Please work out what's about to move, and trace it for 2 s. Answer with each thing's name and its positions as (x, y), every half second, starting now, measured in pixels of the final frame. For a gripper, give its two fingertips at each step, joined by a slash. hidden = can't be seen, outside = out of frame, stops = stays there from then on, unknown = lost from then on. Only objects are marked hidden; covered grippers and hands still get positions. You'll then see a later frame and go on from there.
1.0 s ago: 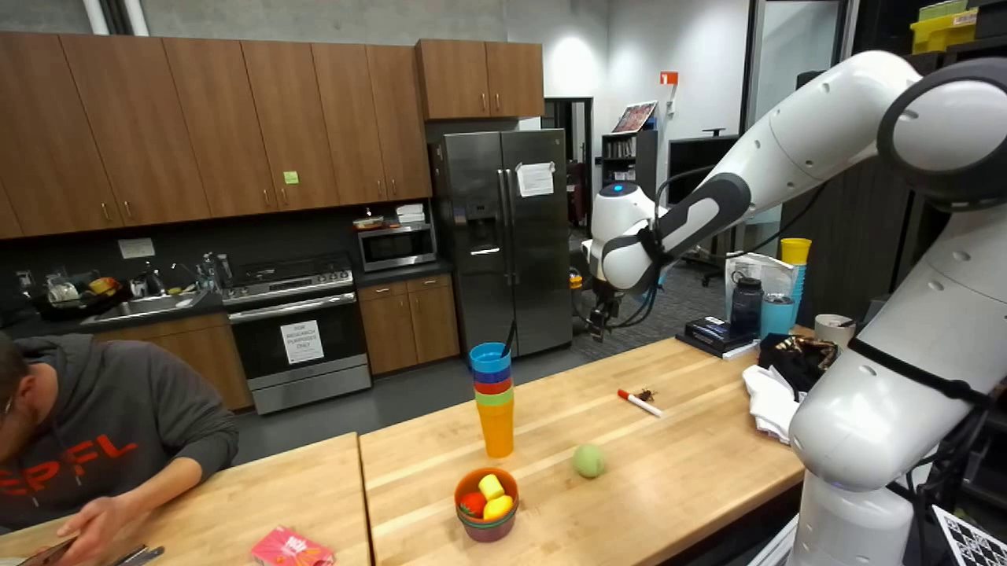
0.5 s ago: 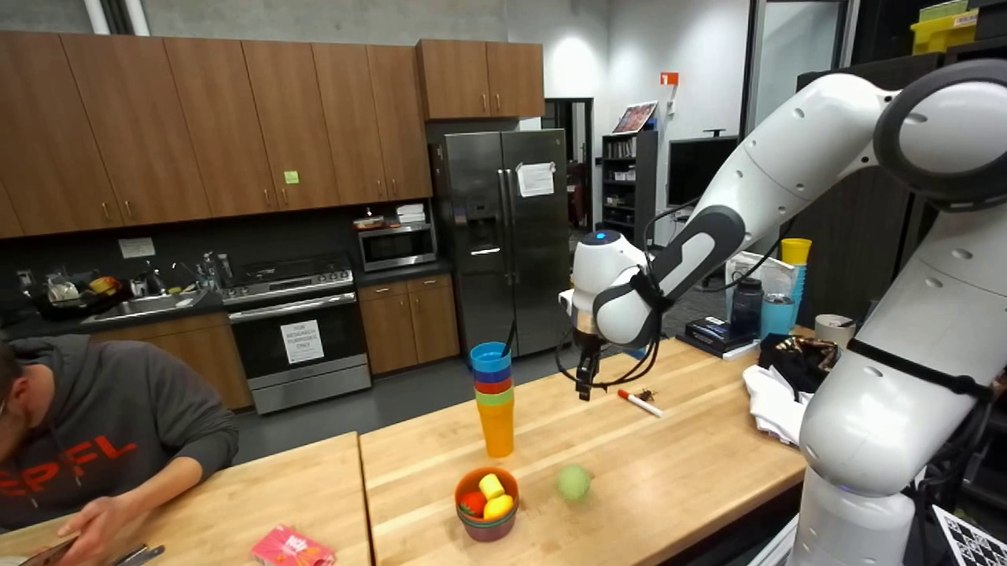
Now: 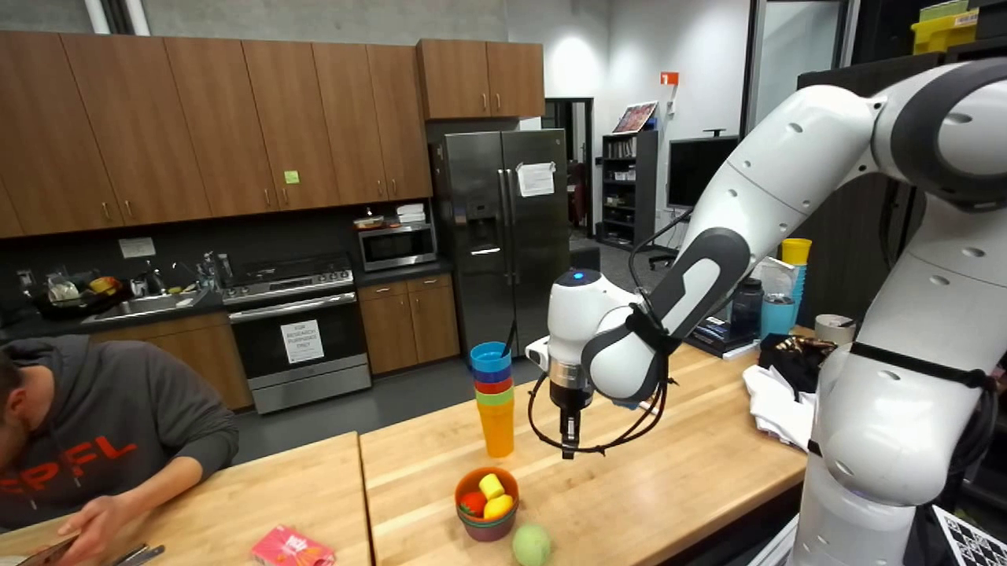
green tennis ball: (532, 546) (502, 564) hidden hidden hidden
gripper: (566, 447)/(567, 459) (522, 511)/(522, 512) outside outside outside

